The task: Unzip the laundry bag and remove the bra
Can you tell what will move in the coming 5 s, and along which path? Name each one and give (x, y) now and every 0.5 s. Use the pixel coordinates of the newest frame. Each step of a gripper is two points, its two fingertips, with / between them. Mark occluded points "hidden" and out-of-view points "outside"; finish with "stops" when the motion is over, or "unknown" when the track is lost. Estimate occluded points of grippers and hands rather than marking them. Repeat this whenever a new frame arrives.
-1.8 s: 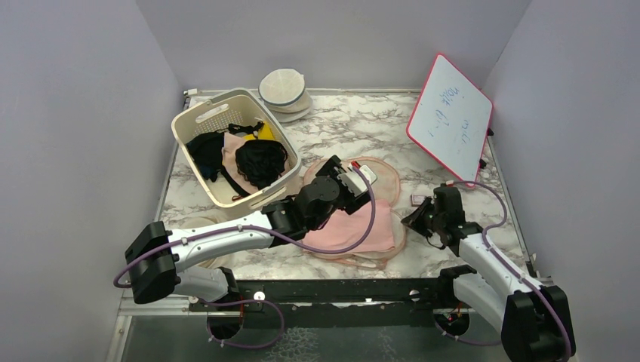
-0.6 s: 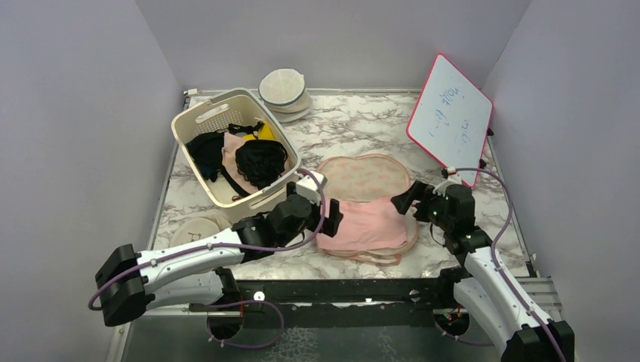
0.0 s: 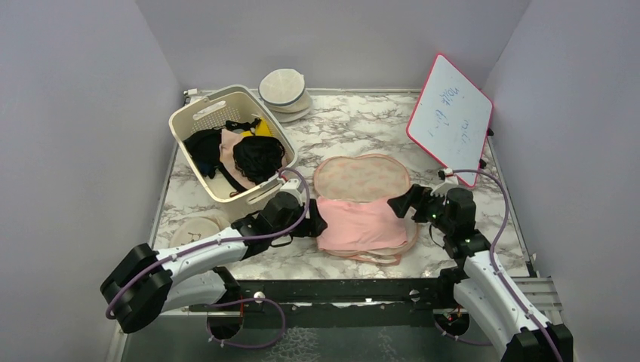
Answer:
pink bra: (362, 224) (362, 224) (363, 224) (361, 208) (343, 175) (293, 128) (242, 86) (232, 100) (228, 122) (233, 141) (239, 150)
robot's left gripper: (309, 222)/(325, 224) (318, 225)/(327, 226) (324, 224)/(328, 224) (333, 202)/(334, 203) (331, 173)/(333, 173) (297, 108)/(299, 108) (230, 80)/(232, 78) (222, 90)/(223, 87) (224, 121)/(225, 119) (224, 146)/(225, 143) (235, 161)/(237, 156)

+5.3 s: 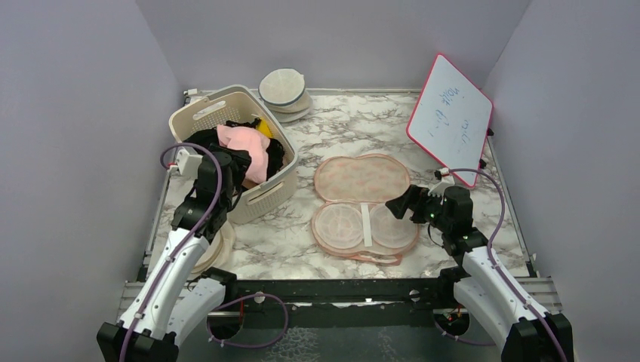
robot's left gripper: (235, 171)/(244, 152) (225, 169)/(246, 147) (239, 154)/(267, 141) (266, 111)/(296, 113) (264, 121)/(295, 132) stops
robot's right gripper: (387, 202)/(408, 204) (387, 202)/(408, 204) (387, 203)/(408, 205) (387, 202)/(408, 205) (361, 177)/(382, 174) (330, 153)/(348, 144) (339, 154)/(349, 145) (339, 159)/(348, 150) (338, 159)/(348, 150) (340, 163)/(347, 156) (340, 160)/(343, 157)

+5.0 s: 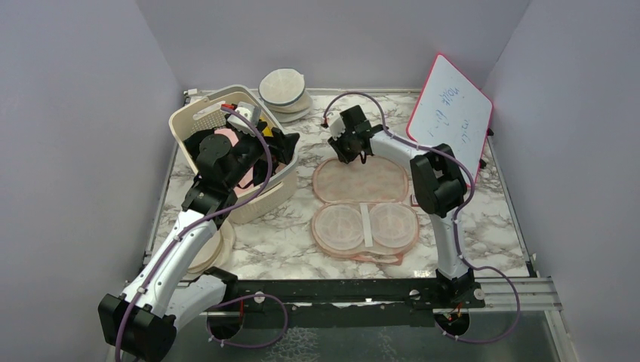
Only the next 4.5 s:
peach patterned mesh laundry bag: (364, 208) (364, 207) (361, 201) (364, 208) (365, 221) (365, 229) stops
robot's left gripper: (268, 122)/(299, 133) (268, 122)/(299, 133) (268, 122)/(299, 133) (268, 122)/(299, 133) (268, 122)/(299, 134) (268, 123)/(299, 135) (268, 124)/(299, 135) (268, 124)/(299, 135) (243, 118)/(279, 128) (199, 127)/(242, 129)
robot's right gripper: (340, 160)/(343, 157) (342, 157)/(342, 156) (339, 149)/(339, 148) (346, 164)/(347, 163) (357, 191)/(358, 191) (359, 231)/(360, 230) (347, 235)/(355, 231) (348, 212)/(369, 201) (394, 156)/(427, 149) (442, 142)/(482, 135)

